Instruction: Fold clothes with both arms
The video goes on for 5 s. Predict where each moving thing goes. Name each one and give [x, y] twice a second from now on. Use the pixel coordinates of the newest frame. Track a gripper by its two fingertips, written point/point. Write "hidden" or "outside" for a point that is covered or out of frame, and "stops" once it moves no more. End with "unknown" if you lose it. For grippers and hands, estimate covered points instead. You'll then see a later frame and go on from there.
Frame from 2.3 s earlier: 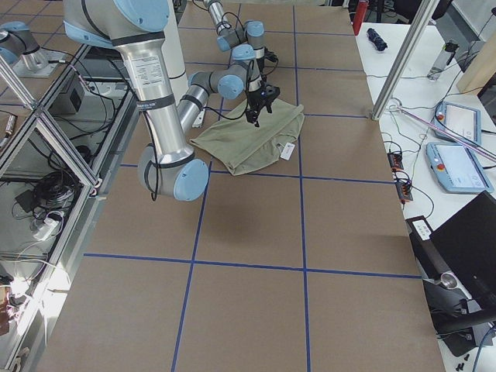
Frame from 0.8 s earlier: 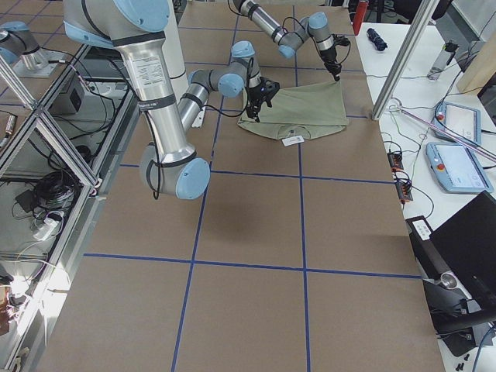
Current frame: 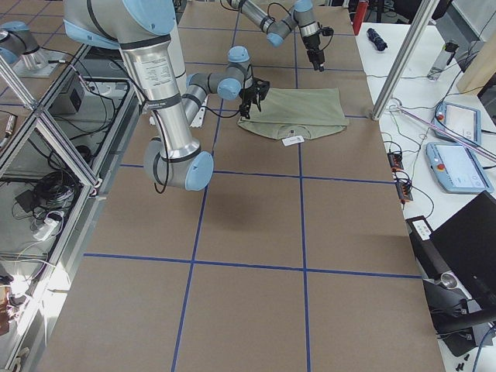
robot's right gripper: [255, 105]/[249, 119] [247, 99]/[244, 113] [244, 100]/[244, 114] [241, 103]/[246, 115] [242, 107]/[247, 116] [242, 112]/[247, 117] [242, 114]/[244, 117] [246, 116]/[246, 116] [237, 123]/[237, 123] [235, 123]/[241, 129] [246, 117]/[253, 126]

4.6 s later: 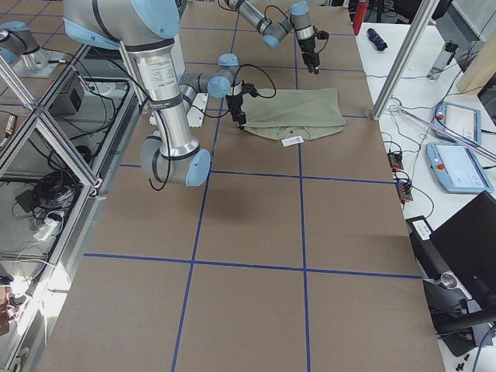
robot's right gripper: [236, 122]/[242, 129] [247, 118]/[255, 126] [251, 120]/[258, 128] [251, 122]/[258, 130] [253, 126]/[261, 134] [259, 138]/[267, 147] [270, 124]/[277, 133] [277, 118]/[284, 127] [281, 129]/[288, 138] [289, 140]/[297, 150] [292, 120]/[295, 132]

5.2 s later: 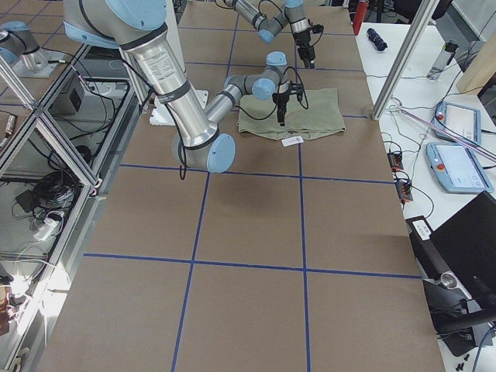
robot's left gripper: [307, 69]/[312, 69] [306, 68]/[311, 69] [306, 68]/[311, 69] [306, 68]/[310, 69] [306, 68]/[310, 69] [306, 68]/[310, 68] [301, 69]/[306, 69] [273, 81]/[279, 80] [247, 86]/[253, 87] [239, 92]/[245, 94] [238, 91]/[243, 94]
robot's right gripper: [284, 113]/[282, 126] [267, 112]/[259, 124] [256, 118]/[247, 129] [254, 120]/[245, 130] [253, 123]/[245, 132] [249, 128]/[248, 129] [249, 125]/[248, 126] stops

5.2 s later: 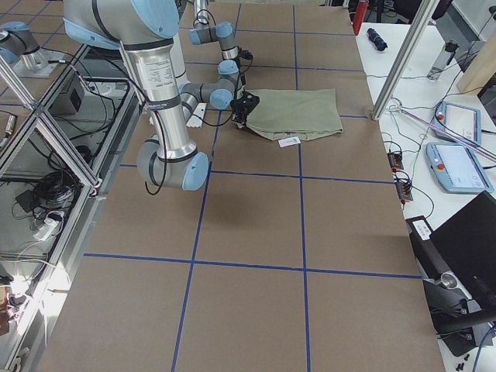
robot's left gripper: [238, 90]/[243, 93] [238, 91]/[243, 93] [241, 92]/[241, 92] [236, 82]/[236, 82] [236, 67]/[236, 67] [272, 68]/[272, 68] [291, 74]/[291, 74] [305, 81]/[306, 82] [315, 81]/[319, 82] [312, 73]/[315, 73] [304, 51]/[305, 53]
robot's right gripper: [245, 125]/[245, 125] [245, 125]/[245, 125] [245, 124]/[244, 125] [236, 116]/[235, 117] [235, 104]/[234, 105] [266, 109]/[265, 110] [293, 117]/[292, 118] [306, 123]/[304, 125] [326, 122]/[321, 133] [323, 118]/[318, 133] [322, 140]/[318, 157]

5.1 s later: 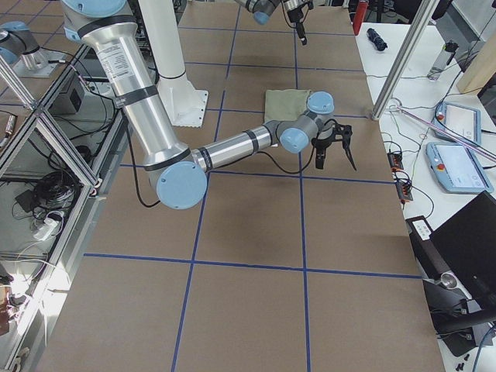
robot's left gripper: [305, 44]/[305, 46] [309, 8]/[306, 12] outside outside outside outside stops
robot's right gripper: [323, 149]/[321, 168] [321, 198]/[324, 220] [305, 225]/[310, 250] [300, 227]/[305, 253] [299, 222]/[305, 248] [298, 219]/[305, 244] [297, 218]/[304, 242] [296, 216]/[302, 240] [293, 217]/[299, 242] [293, 213]/[299, 238] [293, 212]/[300, 236]

